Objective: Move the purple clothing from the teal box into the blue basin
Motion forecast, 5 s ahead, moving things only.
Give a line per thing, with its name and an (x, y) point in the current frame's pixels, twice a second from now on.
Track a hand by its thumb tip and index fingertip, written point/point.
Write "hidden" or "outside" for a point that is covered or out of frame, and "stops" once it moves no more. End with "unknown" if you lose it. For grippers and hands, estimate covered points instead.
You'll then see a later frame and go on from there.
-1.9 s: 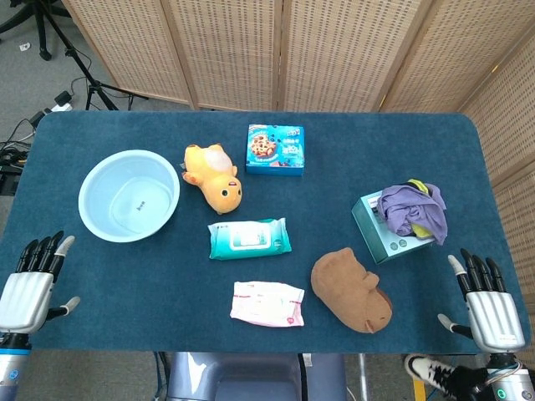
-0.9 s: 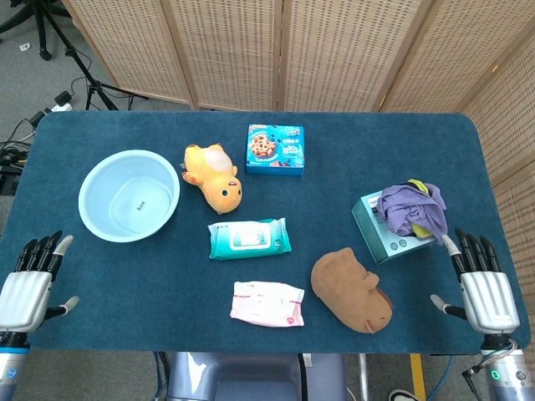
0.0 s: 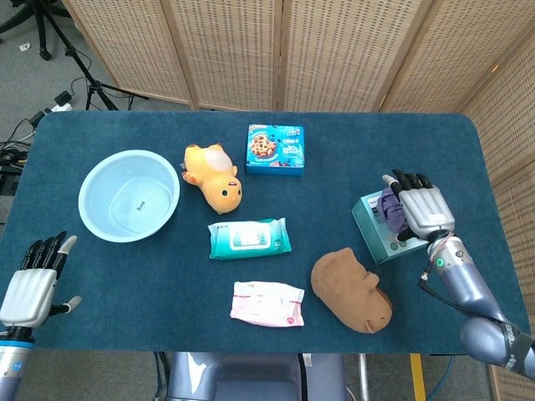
purple and yellow clothing: (413, 210) (412, 210) (411, 210) (408, 212) (403, 207) (362, 200) (301, 209) (254, 228) (237, 242) (238, 247) (242, 257)
right robot hand: (393, 239)/(384, 176) (396, 231)/(395, 175) (402, 229)/(399, 181) (401, 223)/(404, 188) (398, 219)/(399, 183) (359, 214)/(355, 176) (300, 224)/(291, 190) (254, 242)/(243, 211) (239, 255)/(225, 217) (242, 259)/(224, 212) (260, 250)/(248, 198)

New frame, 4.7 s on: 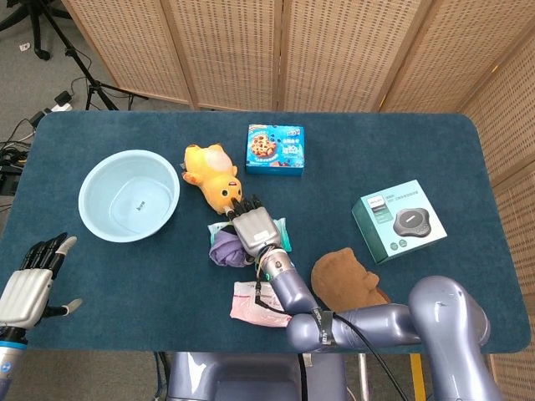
purple and yellow clothing: (240, 248) (244, 263) (247, 268) (247, 268) (247, 268) (247, 268) (247, 268) (247, 268) (247, 269) (252, 269) (252, 266)
left robot hand: (80, 301)/(75, 238) (80, 300)/(74, 238) (81, 300)/(75, 237) (84, 300)/(79, 238) (103, 292)/(106, 230) (150, 277)/(171, 216) (187, 274)/(220, 222) (212, 282)/(252, 234) (221, 289)/(262, 244) (229, 282)/(257, 236) (227, 277)/(253, 239)
right robot hand: (244, 260)/(226, 208) (270, 243)/(263, 190) (314, 239)/(306, 178) (369, 256)/(363, 193) (433, 297)/(447, 240) (435, 299)/(451, 241) (435, 299)/(452, 240) (441, 298)/(461, 240) (442, 298)/(463, 239) stops

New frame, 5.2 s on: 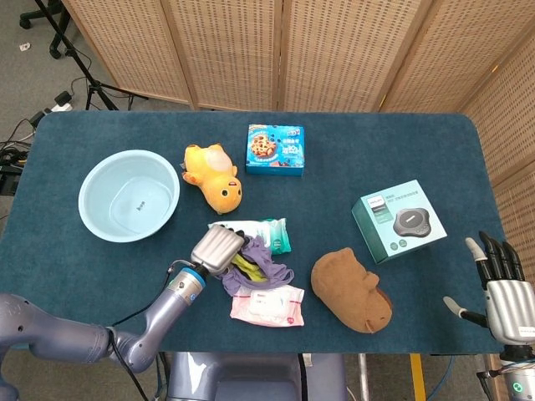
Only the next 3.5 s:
purple and yellow clothing: (252, 265) (235, 229) (195, 165) (122, 142) (86, 160) (100, 181) (130, 197) (135, 200)
left robot hand: (226, 275)/(251, 240) (213, 239)/(234, 201) (170, 180)/(186, 138) (100, 156)/(106, 114) (65, 174)/(69, 134) (80, 193)/(86, 151) (98, 201)/(106, 146) (94, 220)/(94, 155)
right robot hand: (445, 297)/(466, 239) (444, 298)/(466, 239) (441, 298)/(461, 240) (439, 300)/(457, 241) stops

